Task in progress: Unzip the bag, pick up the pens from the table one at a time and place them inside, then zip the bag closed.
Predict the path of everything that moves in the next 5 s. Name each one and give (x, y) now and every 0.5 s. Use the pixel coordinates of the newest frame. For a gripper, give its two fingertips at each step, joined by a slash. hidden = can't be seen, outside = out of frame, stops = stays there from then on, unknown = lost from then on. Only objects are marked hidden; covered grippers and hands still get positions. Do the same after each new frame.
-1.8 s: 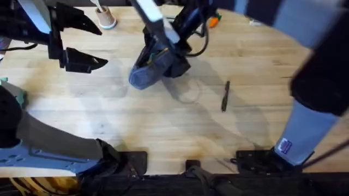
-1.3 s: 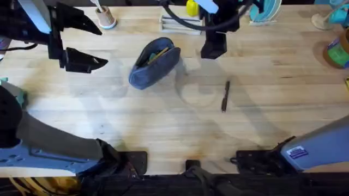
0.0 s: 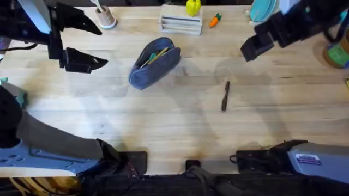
black pen: (225, 96) (225, 96) (225, 96) (224, 96) (217, 81) (201, 61) (179, 59) (158, 56) (153, 58) (152, 60) hidden
robot's right gripper: (253, 55)/(286, 41) (219, 79)/(245, 81) (215, 83)/(241, 89) (218, 85)/(231, 89) (226, 85)/(226, 85) (192, 33)/(192, 33) (160, 24)/(160, 23) (152, 46)/(152, 46) (156, 57)/(156, 57) (159, 67)/(155, 57) (163, 69)/(154, 44)

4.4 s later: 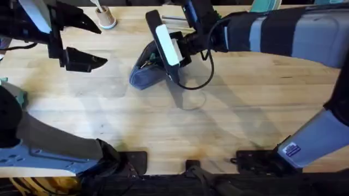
robot's left gripper: (101, 31)/(107, 56) (101, 31)/(107, 56) (101, 31)/(107, 56) (107, 39)/(111, 62) (116, 51)/(118, 72) (116, 55)/(117, 76) stops
robot's right gripper: (157, 61)/(156, 61) (163, 72)/(153, 47) (160, 52)/(158, 19) (149, 39)/(168, 34) (134, 51)/(152, 50) (129, 73)/(147, 72) (123, 75)/(139, 72) (125, 66)/(139, 66) (112, 49)/(125, 51) (131, 47)/(154, 41) (133, 79)/(157, 64)

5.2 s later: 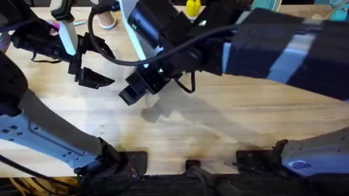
robot's left gripper: (115, 57)/(115, 78) (116, 56)/(116, 78) (116, 56)/(116, 78) (116, 56)/(116, 78) (116, 56)/(116, 78) (116, 56)/(116, 78) (117, 57)/(118, 76) (132, 60)/(133, 78) (135, 67)/(135, 71) (135, 68)/(135, 68) (135, 68)/(135, 68)
robot's right gripper: (131, 92)/(154, 75) (123, 87)/(146, 73) (120, 80)/(142, 69) (128, 76)/(137, 71) (135, 73)/(136, 72) (134, 70)/(134, 70) (132, 59)/(132, 59) (131, 56)/(131, 56) (130, 56)/(131, 56) (133, 53)/(133, 53) (164, 37)/(164, 37)

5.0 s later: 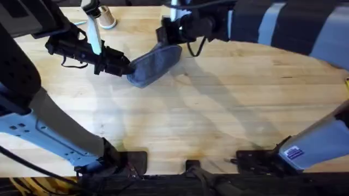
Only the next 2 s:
robot's left gripper: (135, 68)/(135, 68) (135, 69)/(135, 69) (135, 69)/(135, 69) (135, 69)/(135, 69) (133, 61)/(136, 76)
robot's right gripper: (164, 37)/(164, 37) (201, 27)/(201, 27) (202, 31)/(204, 32) (202, 2)/(229, 3) outside

